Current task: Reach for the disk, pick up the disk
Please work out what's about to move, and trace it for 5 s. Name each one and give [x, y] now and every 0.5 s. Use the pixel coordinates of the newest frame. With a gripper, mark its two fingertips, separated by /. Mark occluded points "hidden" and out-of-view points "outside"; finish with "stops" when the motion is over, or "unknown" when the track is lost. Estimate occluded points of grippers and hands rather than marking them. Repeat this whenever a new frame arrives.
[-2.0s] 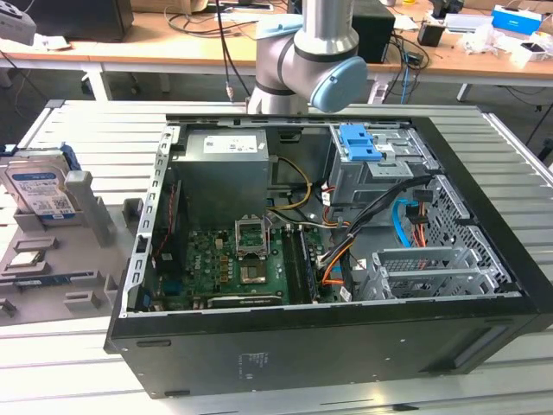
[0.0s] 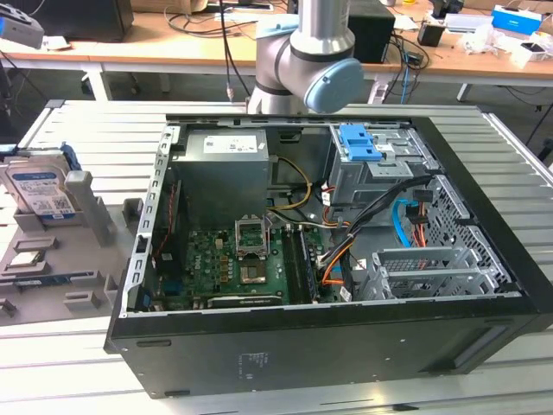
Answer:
black two-finger gripper: [0, 159]/[9, 138] [2, 165]/[13, 143] [5, 172]/[17, 149] [8, 178]/[20, 156] [10, 181]/[21, 160] [12, 184]/[22, 164] [14, 187]/[23, 167] [15, 186]/[22, 169] [15, 185]/[22, 172] stops

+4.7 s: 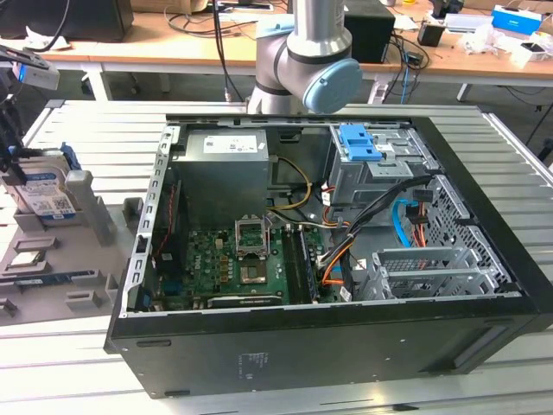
hard disk in blue caddy: [45, 188] [44, 186] [43, 182] [40, 174] [36, 165] [33, 155] [28, 145] [22, 133] [15, 118] [8, 103] [4, 90]
black two-finger gripper: [16, 184]/[21, 175] [14, 181]/[19, 172] [12, 177]/[17, 168] [8, 169]/[13, 160] outside outside outside outside outside outside outside

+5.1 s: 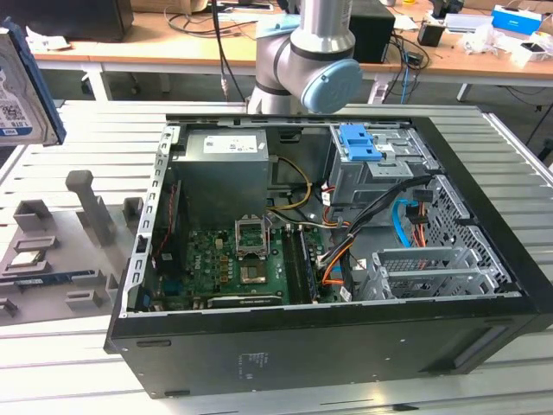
hard disk in blue caddy: [3, 87] [1, 71] [0, 57] [0, 47] [0, 45] [0, 44] [9, 43] [30, 43] [63, 44] [81, 45] [98, 45]
black two-finger gripper: outside outside outside outside outside outside outside outside [12, 24]/[22, 17] [34, 25]/[43, 18] [54, 25]/[63, 18]

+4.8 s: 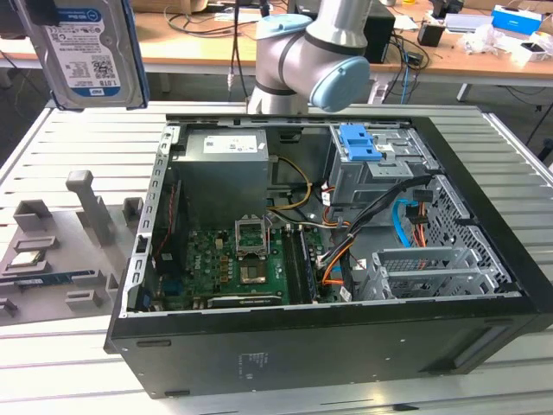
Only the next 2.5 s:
hard disk in blue caddy: [92, 45] [108, 45] [126, 46] [145, 46] [164, 47] [175, 47]
black two-finger gripper: [47, 25]/[55, 18] [66, 26]/[74, 19] [87, 26]/[94, 19] [110, 27]/[116, 20] [132, 27]/[138, 20] [146, 28]/[151, 21]

